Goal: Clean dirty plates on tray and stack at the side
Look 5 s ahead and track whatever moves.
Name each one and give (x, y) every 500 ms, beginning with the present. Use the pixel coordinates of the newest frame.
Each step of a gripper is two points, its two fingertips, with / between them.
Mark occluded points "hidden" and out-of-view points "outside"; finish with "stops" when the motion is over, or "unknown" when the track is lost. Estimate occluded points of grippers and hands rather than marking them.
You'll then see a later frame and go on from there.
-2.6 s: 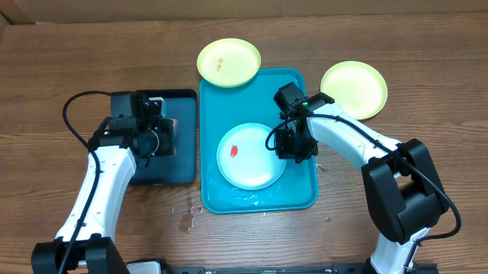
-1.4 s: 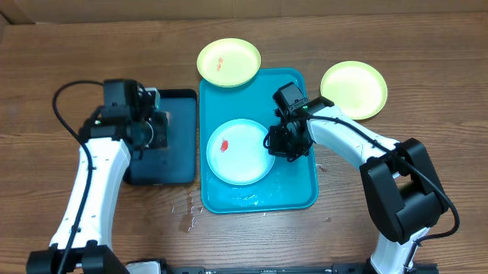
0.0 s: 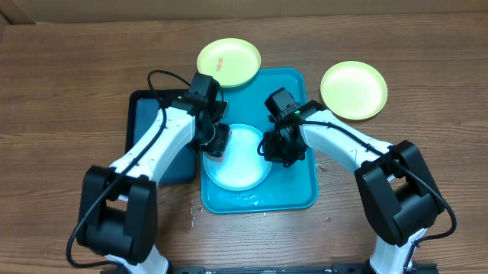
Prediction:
green and pink sponge: (217, 148) (220, 148) (230, 145) (233, 148) (231, 152) (231, 151) (233, 161) (231, 153) (224, 156) (233, 161) (228, 152)
robot's left gripper: (217, 146)/(217, 146) (220, 148)/(220, 148) (236, 162)/(236, 162) (225, 155)/(225, 155) (237, 166)/(237, 166) (221, 152)/(221, 152) (231, 165)/(231, 165) (228, 140)/(228, 140) (222, 162)/(222, 162) (233, 165)/(233, 165) (226, 148)/(226, 148)

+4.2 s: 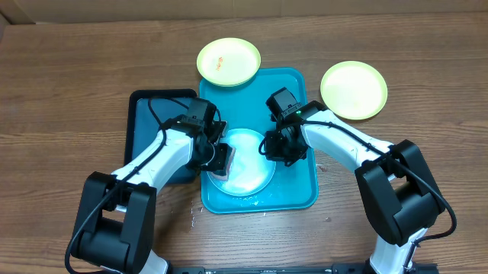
light blue plate: (240, 161) (241, 161) (240, 162) (241, 162) (240, 162) (240, 162) (240, 162) (240, 162) (237, 158) (249, 115) (198, 105)
green and pink sponge: (223, 163) (240, 160) (224, 153) (227, 158) (215, 141) (167, 163) (161, 168) stops
robot's left gripper: (220, 165)/(221, 165) (237, 162)/(238, 162) (222, 157)/(222, 157) (234, 169)/(234, 169) (202, 132)/(202, 132) (156, 159)/(156, 159) (143, 158)/(165, 150) (88, 127)/(121, 101) (73, 135)/(103, 105) stops
robot's right gripper: (273, 159)/(274, 159) (272, 158)/(274, 158) (272, 158)/(274, 158) (273, 158)/(275, 159) (270, 158)/(275, 158) (269, 157)/(275, 157) (265, 157)/(280, 158) (265, 158)/(280, 159) (272, 158)/(272, 158) (281, 118)/(281, 118) (233, 103)/(233, 103)

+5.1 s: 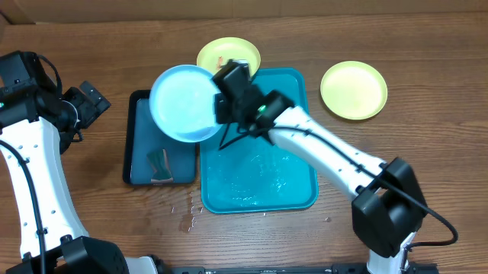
light blue plate: (188, 104) (158, 88) (136, 70) (122, 63) (121, 65) (121, 70) (155, 84) (272, 57) (371, 55) (371, 71) (361, 81)
robot's right gripper: (224, 103)/(224, 103) (199, 77)/(199, 77) (176, 55)/(176, 55) (164, 51)/(164, 50) (161, 51)/(161, 51) (162, 54)/(163, 54) (196, 85)/(197, 85) (319, 51)/(320, 51) (409, 80)/(409, 80) (395, 93)/(396, 95) (385, 92)/(395, 102)

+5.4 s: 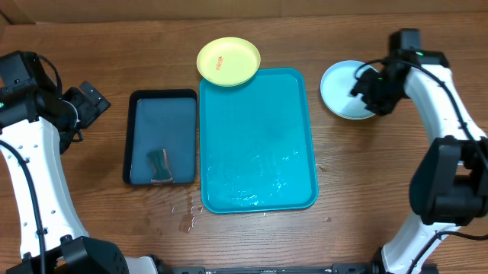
yellow plate with red smear: (229, 62) (229, 62) (229, 62) (229, 62) (228, 65) (229, 81) (240, 91) (251, 100) (258, 106) (258, 119) (258, 122)
robot's right gripper: (347, 94)/(363, 105) (298, 41)/(318, 50) (252, 65)/(271, 72) (246, 72)/(265, 80) (251, 80)/(254, 82) (266, 97)/(266, 97) (284, 124)/(294, 125) (278, 107)/(298, 104) (286, 104)/(298, 101) (290, 126)/(295, 125) (279, 115)/(296, 112)

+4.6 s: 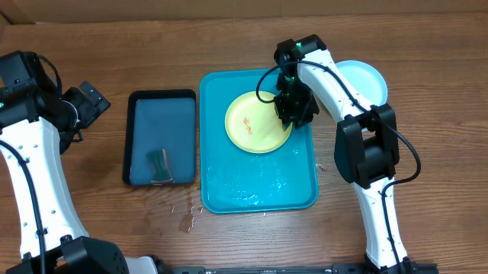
yellow plate with red smear: (258, 122) (258, 122) (258, 122) (257, 121) (255, 124) (257, 123) (257, 121) (255, 120) (252, 122) (246, 129) (246, 130)
robot's right gripper: (285, 130)/(296, 129) (282, 113)/(298, 110) (287, 113)/(294, 112) (289, 119)/(291, 119) (282, 120)/(296, 119) (286, 112)/(293, 112) (289, 118)/(290, 118) (283, 127)/(292, 127) (286, 124)/(287, 124) (280, 129)/(280, 129) (275, 128)/(282, 128)

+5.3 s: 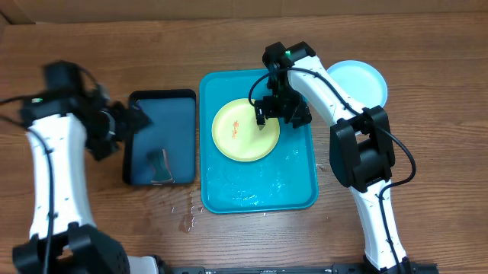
green and pink sponge: (159, 166) (159, 166) (159, 166) (159, 166) (159, 166) (160, 168) (161, 150) (161, 132) (167, 123) (173, 123) (172, 123)
robot's left gripper: (124, 148)/(155, 126) (153, 149)/(179, 143) (151, 152)/(178, 149) (153, 161)/(171, 157) (149, 169)/(165, 164) (157, 171)/(163, 169) (158, 137)/(158, 137) (158, 124)/(158, 124) (168, 124)/(168, 124) (172, 126)/(172, 126) (171, 111)/(171, 111)
robot's right gripper: (262, 129)/(294, 127) (270, 129)/(284, 128) (269, 127)/(283, 127) (269, 127)/(283, 127) (269, 127)/(283, 127) (269, 127)/(283, 127) (269, 127)/(283, 126) (265, 126)/(286, 125) (276, 128)/(277, 128) (274, 131)/(274, 131) (270, 128)/(273, 128)

